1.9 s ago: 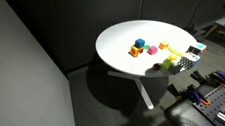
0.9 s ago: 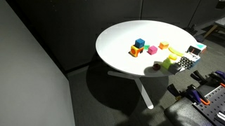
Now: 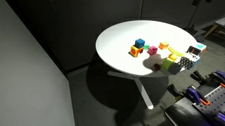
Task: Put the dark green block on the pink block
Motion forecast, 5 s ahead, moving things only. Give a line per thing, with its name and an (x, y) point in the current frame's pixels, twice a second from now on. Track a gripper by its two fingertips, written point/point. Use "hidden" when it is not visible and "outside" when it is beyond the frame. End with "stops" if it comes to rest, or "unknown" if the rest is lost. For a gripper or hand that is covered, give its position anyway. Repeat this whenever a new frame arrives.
gripper: (208, 3)/(194, 7) (199, 11)/(186, 14) (196, 14)/(184, 18) (196, 14)/(184, 18) (193, 12)/(181, 16) (184, 11)/(172, 14) (175, 12)/(163, 15) (168, 19)/(156, 21) (161, 24)/(150, 26) (160, 26)/(149, 28) (160, 26)/(149, 28)

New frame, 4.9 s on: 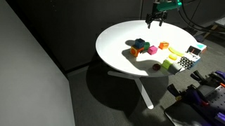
gripper: (160, 26)/(149, 28) (159, 30)/(149, 33) (157, 35)/(147, 38) (155, 38)/(145, 39) (154, 39)/(144, 41) (152, 40)/(143, 42) (152, 41)/(142, 43) (152, 42)/(142, 44) (152, 43)/(142, 44) (150, 44)/(144, 45) (149, 41)/(144, 42)

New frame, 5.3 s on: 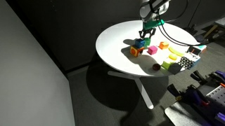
dark green block: (146, 42) (147, 40) (148, 39) (150, 38) (152, 40) (154, 42) (155, 43) stops
gripper: (149, 40)/(144, 41) (151, 36)/(145, 38) (152, 34)/(146, 36) (152, 36)/(147, 38) (155, 38)/(150, 41) (156, 39)/(151, 42) (157, 40)/(152, 43) stops

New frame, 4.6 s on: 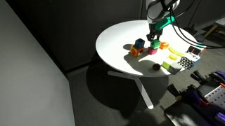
gripper: (158, 41)/(153, 44) (158, 41)/(153, 44) (158, 41)/(153, 44) (159, 40)/(151, 45) (159, 39)/(151, 44) (158, 35)/(149, 40) (157, 34)/(148, 38) (159, 35)/(150, 40) (163, 35)/(154, 39) (166, 33)/(156, 37) (168, 30)/(157, 34)

